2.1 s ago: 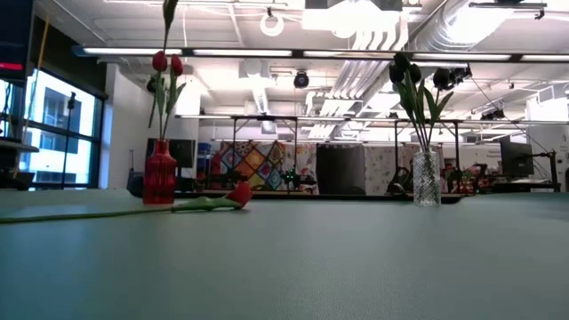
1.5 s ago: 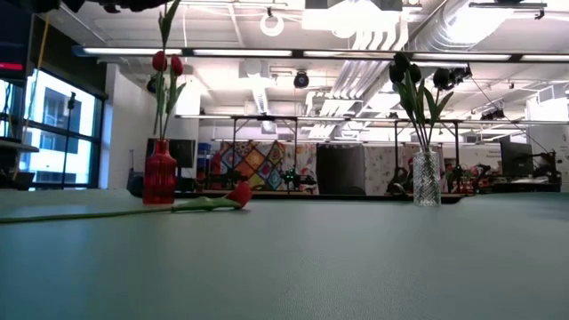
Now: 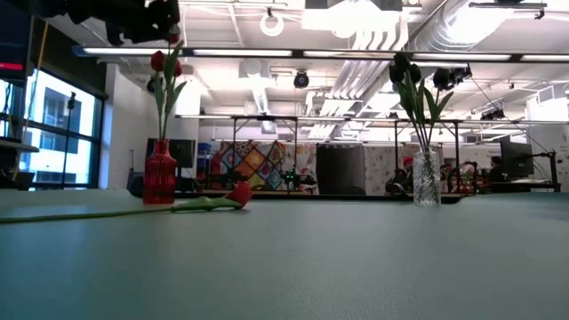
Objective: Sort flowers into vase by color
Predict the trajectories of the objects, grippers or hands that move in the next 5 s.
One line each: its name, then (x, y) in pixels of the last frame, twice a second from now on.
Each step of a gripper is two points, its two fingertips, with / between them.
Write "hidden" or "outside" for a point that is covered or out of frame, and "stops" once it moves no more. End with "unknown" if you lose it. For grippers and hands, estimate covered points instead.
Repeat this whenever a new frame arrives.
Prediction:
red tulip with green stem: (167, 98) (167, 102) (167, 105) stops
red tulip with green stem: (160, 209) (160, 209) (160, 209) (160, 209) (160, 209) (160, 209) (160, 209) (162, 209) (170, 183) (182, 140) (190, 101)
robot's left gripper: (170, 36)/(181, 32) (167, 18)/(177, 10) (187, 29)/(189, 17) (198, 96)/(203, 83) (214, 162)/(223, 154) (219, 198)/(230, 191) (224, 193)/(234, 188) (221, 204)/(231, 199) (235, 210)/(241, 207) (239, 195)/(241, 193) (241, 50)/(242, 47)

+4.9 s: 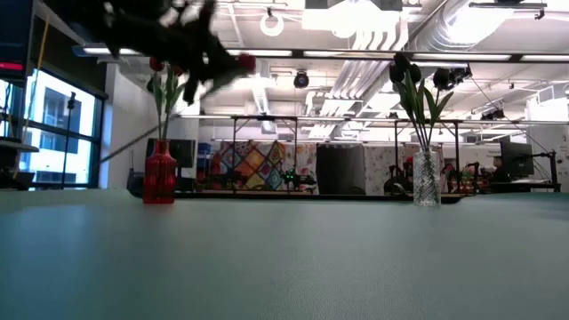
red tulip with green stem: (191, 105) (186, 86) (180, 68) (175, 49) (176, 64) (178, 78) (177, 91) (174, 91) (172, 88) (169, 86) (166, 84)
robot's left gripper: (249, 80)/(250, 77) outside outside (187, 5)/(189, 4) (195, 14)/(196, 13) (198, 29)/(199, 28) (197, 42)/(198, 41) (192, 42)/(193, 42) (179, 53)/(185, 48) (170, 41)/(177, 36) (169, 37)/(176, 30)

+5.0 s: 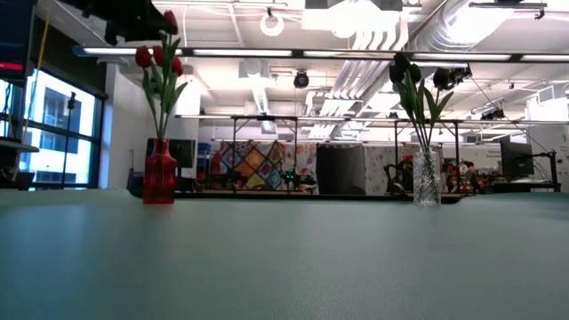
red tulip with green stem: (166, 84) (169, 105) stops
robot's left gripper: (169, 37)/(176, 30) (154, 48)/(167, 40) (153, 16)/(163, 4) outside outside (184, 23)/(184, 23) (191, 59)/(191, 59) (177, 40)/(177, 40) (170, 72)/(170, 72) (159, 75)/(159, 75) (151, 71)/(151, 71)
robot's right gripper: outside outside outside outside outside outside outside outside (434, 28)/(434, 28) (448, 23)/(448, 23) (450, 31)/(450, 31)

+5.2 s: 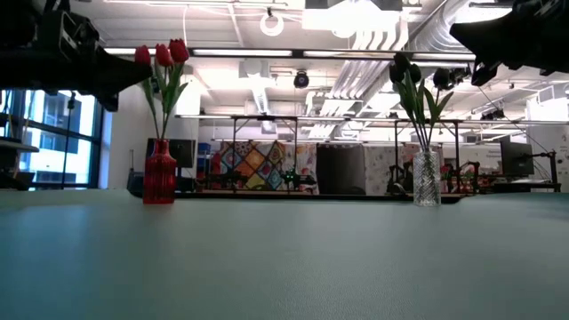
robot's right gripper: (451, 30)/(451, 30) (445, 42)/(445, 42) (446, 48)/(446, 48) (449, 41)/(449, 41) (450, 47)/(450, 47) (449, 55)/(449, 55) stops

